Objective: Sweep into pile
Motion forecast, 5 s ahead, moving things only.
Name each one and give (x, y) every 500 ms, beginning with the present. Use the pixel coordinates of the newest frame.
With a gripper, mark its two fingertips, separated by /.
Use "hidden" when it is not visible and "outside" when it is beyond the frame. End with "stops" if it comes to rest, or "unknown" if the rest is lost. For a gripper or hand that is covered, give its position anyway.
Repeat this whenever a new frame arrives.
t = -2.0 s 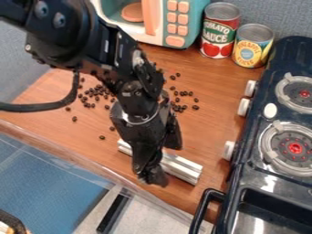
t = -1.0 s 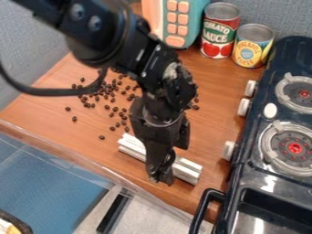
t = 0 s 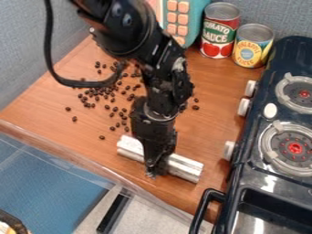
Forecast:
silver metal bar: (159, 159) (137, 155) (114, 151) (100, 146) (91, 141) (97, 125) (102, 108) (110, 93) (119, 82) (124, 81) (126, 96)
black beans: (129, 95) (129, 95) (129, 95) (129, 95) (129, 95) (129, 94) (130, 92) (133, 88) (135, 85) stops
black robot gripper: (159, 174)/(167, 152) (136, 170)/(144, 148) (113, 165)/(121, 144) (99, 160)/(107, 140) (91, 155)/(99, 134) (97, 137)/(105, 119) (102, 120)/(110, 102) (110, 104)/(117, 87) (120, 93)/(126, 77) (125, 92)/(130, 76) (127, 107)/(133, 90)

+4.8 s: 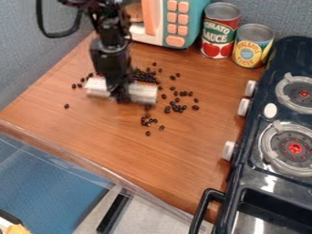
silver metal bar: (121, 91) (134, 103) (157, 137) (168, 142) (166, 117) (164, 94) (167, 83) (164, 80) (143, 88) (113, 102) (73, 116)
black beans: (137, 83) (137, 83) (137, 83) (137, 83) (138, 81) (139, 78) (140, 76) stops
black robot gripper: (123, 102)/(128, 85) (134, 116)/(140, 97) (158, 150)/(162, 130) (169, 155)/(171, 134) (168, 129)/(169, 110) (168, 106)/(168, 88) (171, 94)/(171, 77) (167, 91)/(167, 74) (147, 100)/(145, 82) (117, 114)/(117, 95) (73, 128)/(78, 109)

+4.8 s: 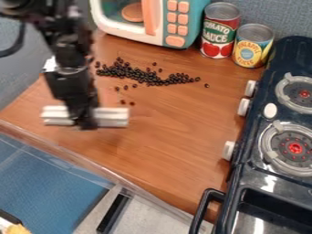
silver metal bar: (85, 117) (60, 116) (57, 120) (64, 110) (76, 90) (93, 83) (110, 76) (122, 75) (118, 80) (124, 113) (127, 100)
black robot gripper: (87, 129)/(90, 110) (59, 127)/(66, 109) (57, 132)/(66, 114) (63, 122)/(72, 104) (74, 101)/(83, 85) (92, 94)/(100, 78) (109, 86)/(117, 71) (121, 86)/(129, 70) (117, 92)/(125, 75) (123, 125)/(132, 107) (126, 112)/(134, 95)

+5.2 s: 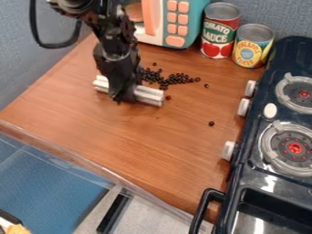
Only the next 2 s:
silver metal bar: (129, 91) (129, 81) (124, 81) (117, 85) (119, 102)
black robot gripper: (128, 102)/(135, 85) (128, 92)/(134, 76) (125, 92)/(130, 76) (118, 97)/(123, 79) (120, 114)/(125, 96)

